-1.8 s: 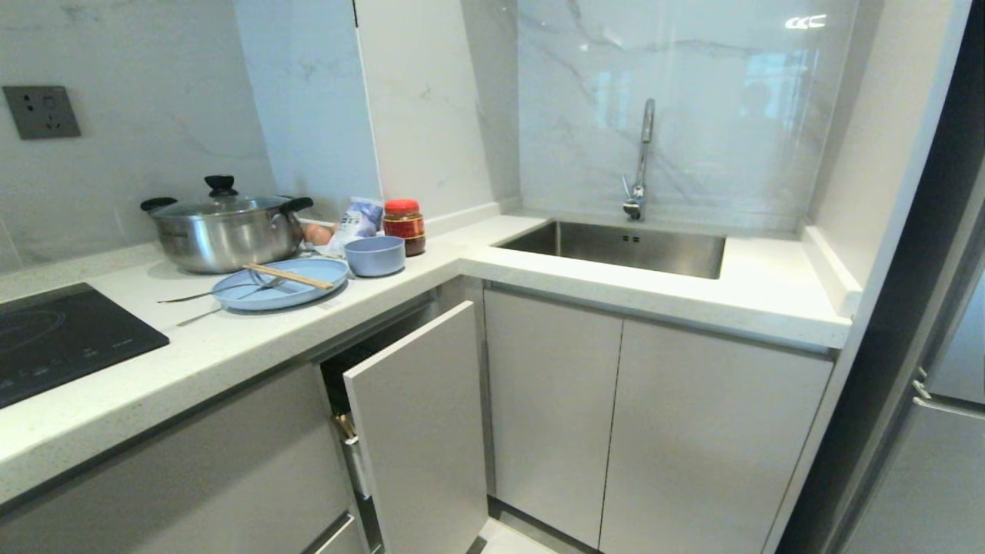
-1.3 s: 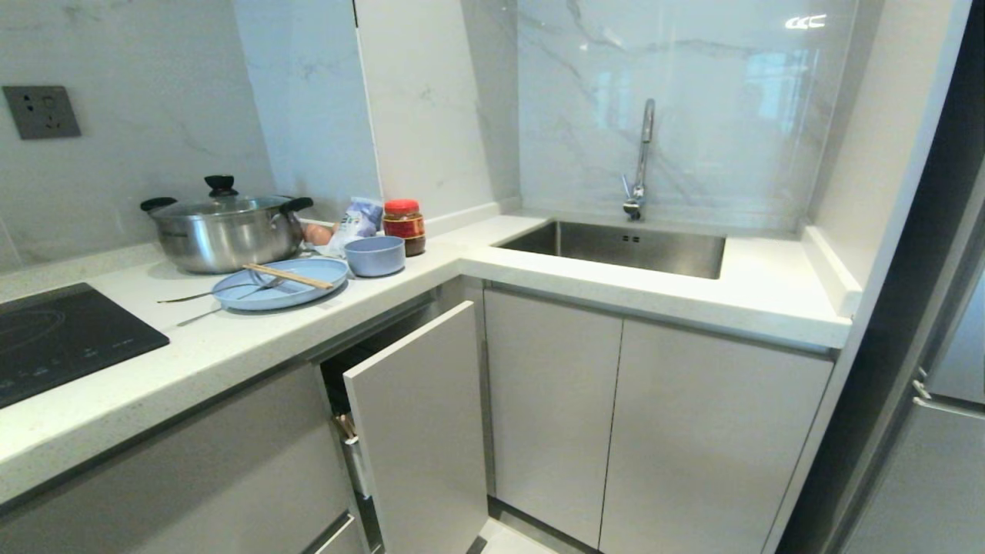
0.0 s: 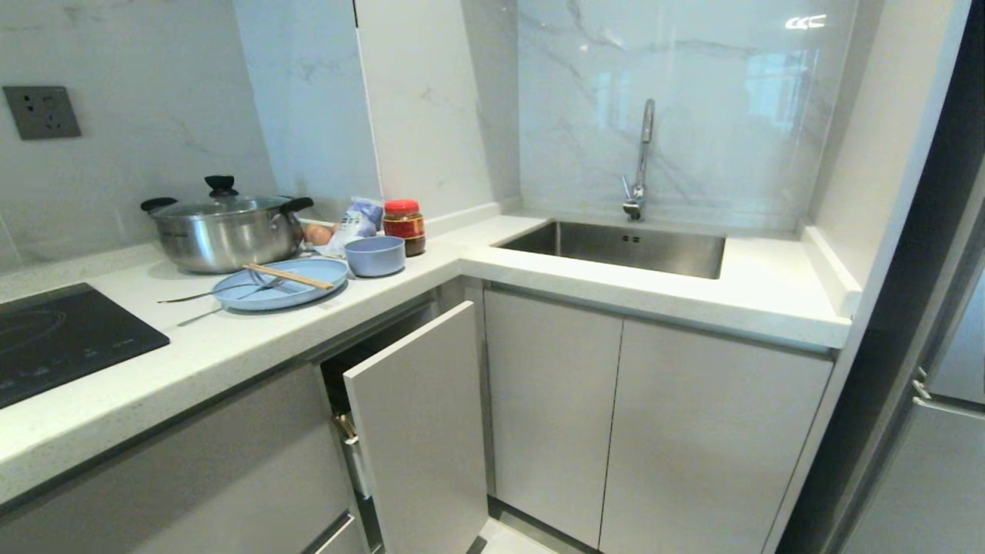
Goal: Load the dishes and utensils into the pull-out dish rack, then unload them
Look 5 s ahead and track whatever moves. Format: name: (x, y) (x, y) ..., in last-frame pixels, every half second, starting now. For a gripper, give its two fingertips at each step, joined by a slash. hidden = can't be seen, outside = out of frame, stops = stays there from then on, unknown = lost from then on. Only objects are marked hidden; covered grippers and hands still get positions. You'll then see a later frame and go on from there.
pull-out dish rack: (413, 437) (413, 437) (413, 437) (413, 437) (413, 437) (413, 437) (423, 440) (436, 445) (451, 449) (462, 454) (471, 457)
robot's left gripper: outside (158, 145)/(160, 145) (326, 252)/(327, 252) (380, 313)/(381, 313) (385, 337)/(386, 337) (387, 348)/(388, 348) (397, 357)/(398, 357) (426, 373)/(427, 373) (464, 388)/(465, 388) (500, 399)/(501, 399) (532, 416)/(533, 416)

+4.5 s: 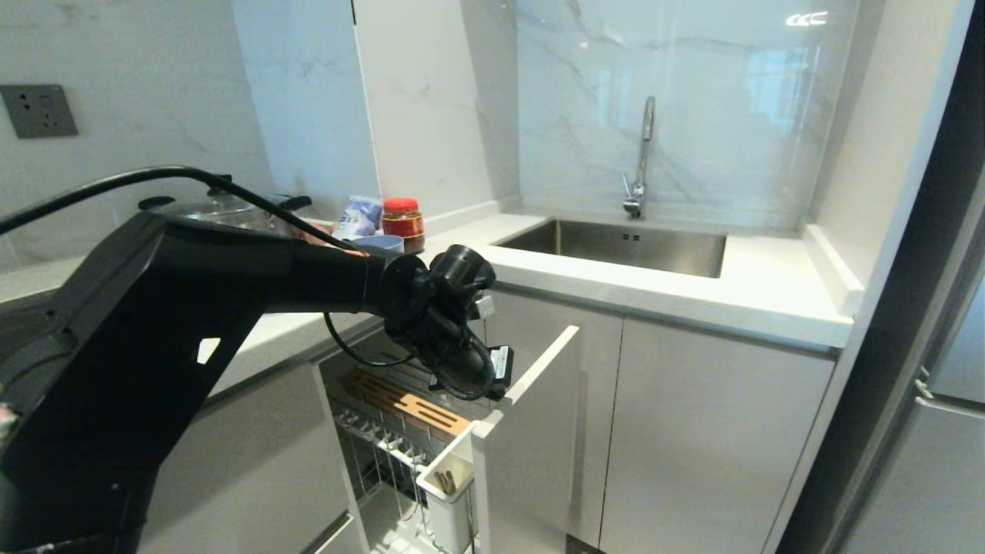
robot's left gripper: (497, 398)/(498, 398) (530, 415)/(531, 415) (556, 433)/(557, 433) (558, 438)/(559, 438) (519, 378)/(520, 377) (462, 285)/(463, 284) (305, 162)/(306, 161) outside outside outside outside

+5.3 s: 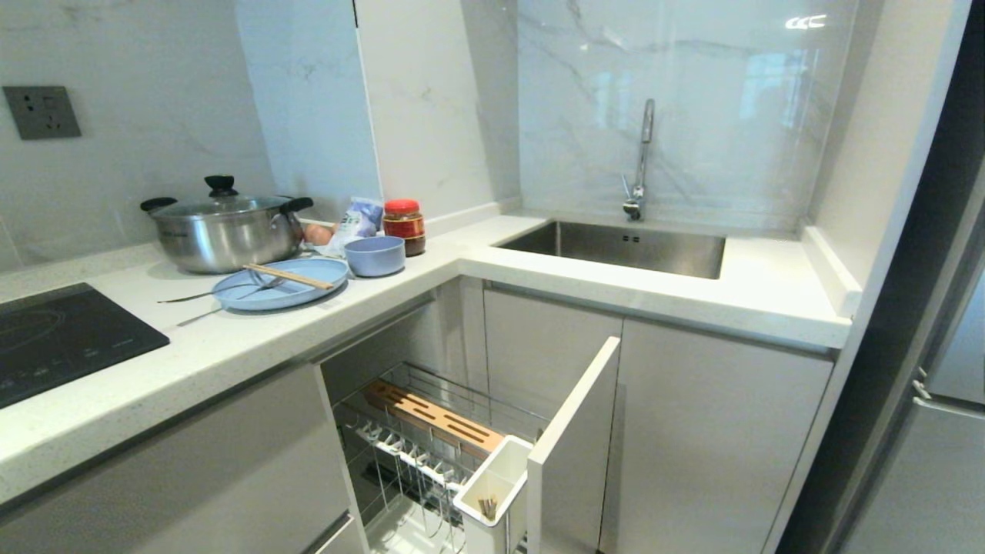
pull-out dish rack: (479, 459) (479, 458) (478, 456) (476, 447) (474, 439) (470, 429) (466, 419) stops
wooden chopstick: (286, 277) (285, 275) (279, 271) (247, 250) (212, 229) (162, 206) (95, 183) (43, 167) stops
wooden chopstick: (291, 275) (289, 273) (283, 268) (251, 246) (217, 225) (168, 202) (103, 178) (53, 163) stops

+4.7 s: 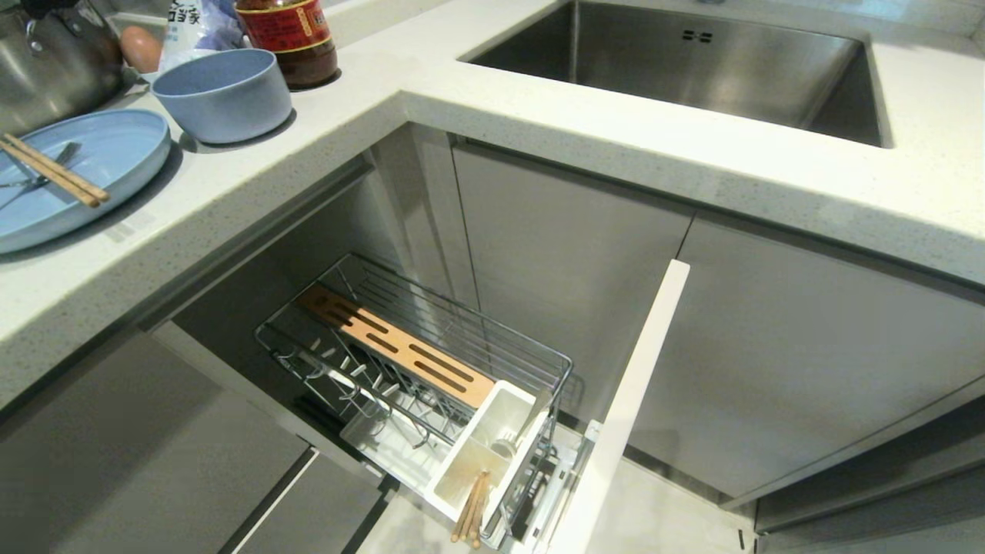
wooden chopstick: (40, 166) (40, 166) (40, 166) (40, 166) (40, 166) (40, 166) (40, 166) (40, 166) (40, 166) (26, 180) (11, 193)
wooden chopstick: (49, 162) (49, 162) (49, 162) (49, 162) (49, 162) (49, 162) (49, 162) (49, 162) (49, 162) (38, 168) (28, 174)
robot's left gripper: outside outside outside outside outside outside outside outside (53, 151)/(55, 150) (48, 167)/(86, 148) outside/(87, 117)

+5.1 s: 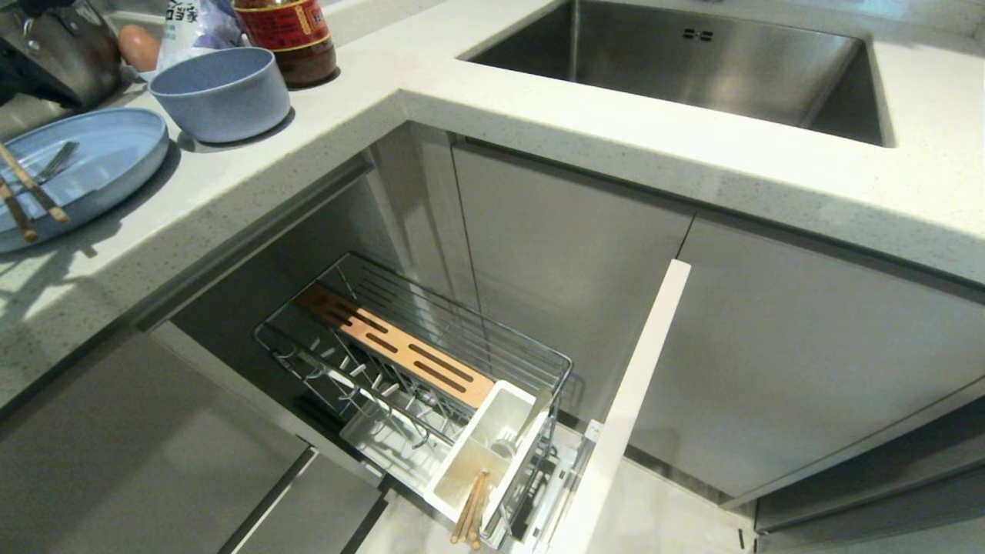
wooden chopstick: (8, 197) (8, 192) (11, 192) (12, 194) (19, 185) (26, 177) hidden (65, 105) (142, 265) (242, 414) (333, 501)
wooden chopstick: (25, 175) (17, 180) (22, 180) (24, 181) (34, 178) (45, 172) stops
robot's left gripper: outside/(82, 109) outside/(92, 125) (8, 207)/(130, 151) (17, 214)/(136, 162) (54, 198)/(96, 180) (49, 180)/(57, 176) outside/(3, 124) (52, 102)/(58, 96) (199, 319)/(204, 316) (291, 474)/(299, 476) (344, 539)/(351, 543)

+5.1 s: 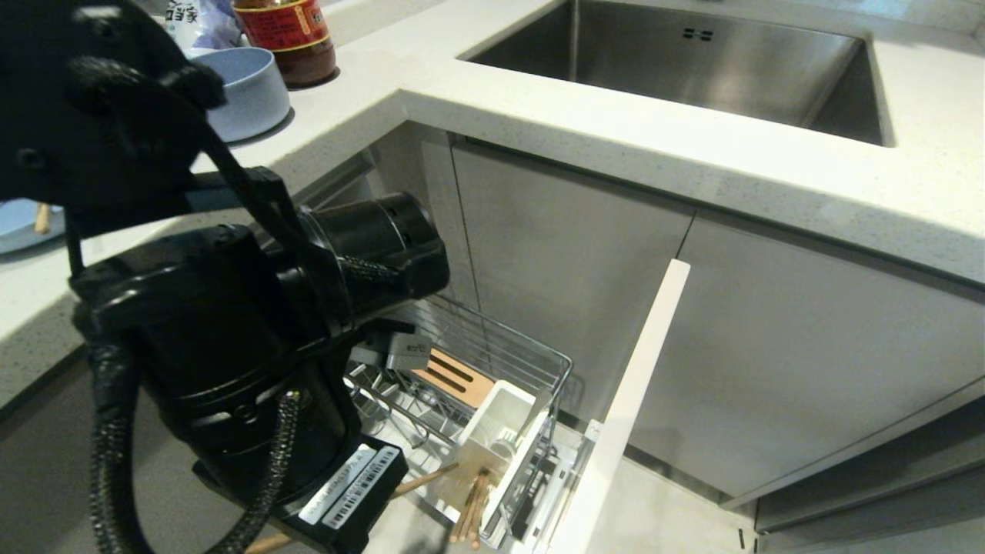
wooden chopstick: (345, 512) (352, 524) (369, 515) (397, 500) (412, 497) (423, 497) (453, 471) stops
robot's left gripper: (347, 547)/(353, 551) outside (380, 540)/(384, 544) (397, 531)/(401, 535) (409, 524)/(413, 528) (417, 525)/(423, 529) (400, 507)/(447, 541) (375, 489)/(441, 537) (340, 465)/(381, 498) (267, 385)/(268, 386) (48, 130)/(49, 130)

